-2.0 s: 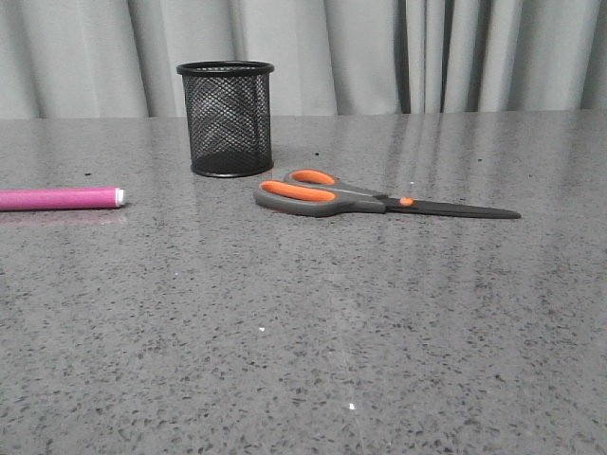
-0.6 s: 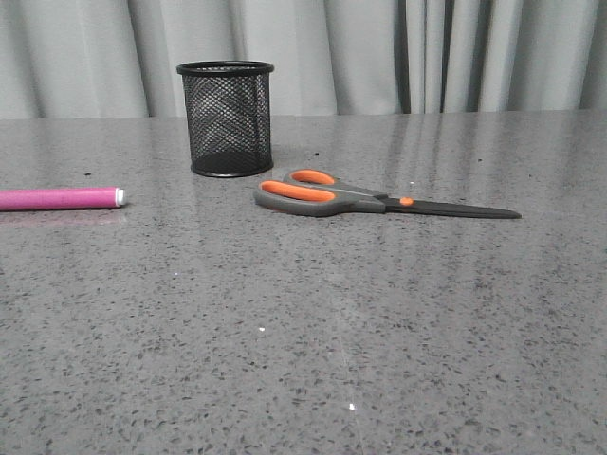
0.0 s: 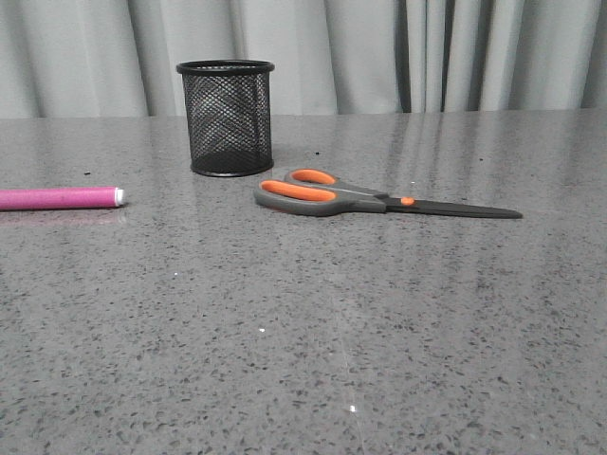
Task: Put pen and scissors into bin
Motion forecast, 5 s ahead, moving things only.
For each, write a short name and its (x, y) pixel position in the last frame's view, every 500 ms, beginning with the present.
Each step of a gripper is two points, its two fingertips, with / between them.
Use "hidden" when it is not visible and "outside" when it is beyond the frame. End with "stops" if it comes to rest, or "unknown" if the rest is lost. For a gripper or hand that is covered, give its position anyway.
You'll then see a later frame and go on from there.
pink pen: (55, 199) (55, 199) (55, 199) (55, 199) (55, 199) (55, 199) (55, 198) hidden hidden (248, 33) (244, 56)
robot's left gripper: outside outside outside outside (61, 147)/(59, 168) (96, 184)/(86, 204) (98, 218)/(88, 234) (110, 167)/(107, 172) outside (289, 52)/(294, 52) (279, 41)/(301, 42)

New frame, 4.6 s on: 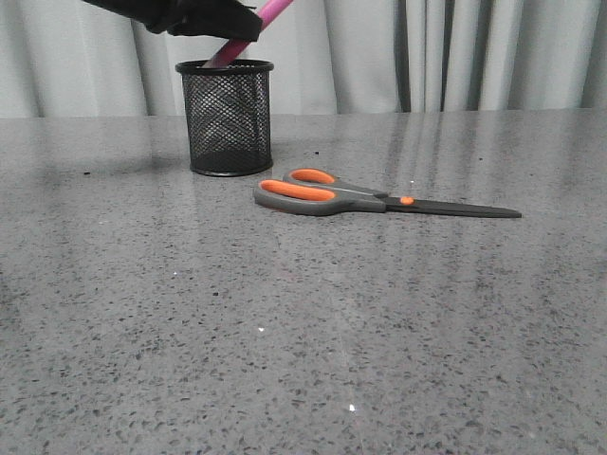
pink pen: (248, 33) (243, 62) (238, 90) (236, 101) stops
grey and orange scissors: (375, 198) (375, 198) (375, 198) (375, 198) (375, 198) (375, 198) (372, 151) (360, 53) (312, 5) (238, 9) (213, 19)
robot's left gripper: (289, 53)/(294, 53) (272, 8)/(295, 7) outside outside outside outside outside stops
robot's right gripper: outside outside outside (501, 76)/(542, 64) (372, 183)/(397, 165) (348, 222)/(368, 201) (351, 215)/(361, 205) outside outside outside outside

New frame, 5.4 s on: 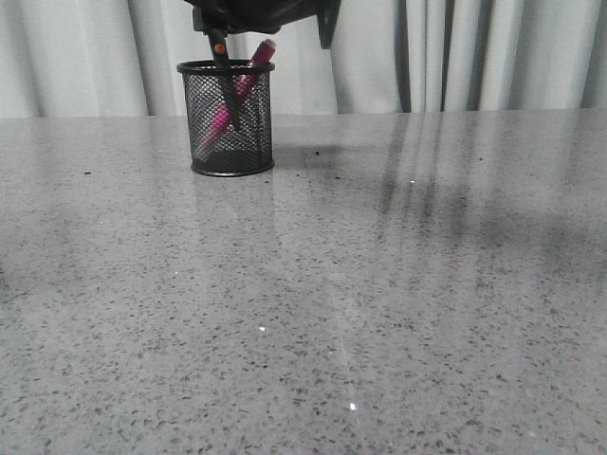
grey and orange scissors: (218, 40) (211, 52) (205, 69) (212, 73) (217, 76) stops
robot's right gripper: (200, 25)/(222, 26) (191, 38)/(213, 39) (174, 45)/(214, 45) outside outside outside stops

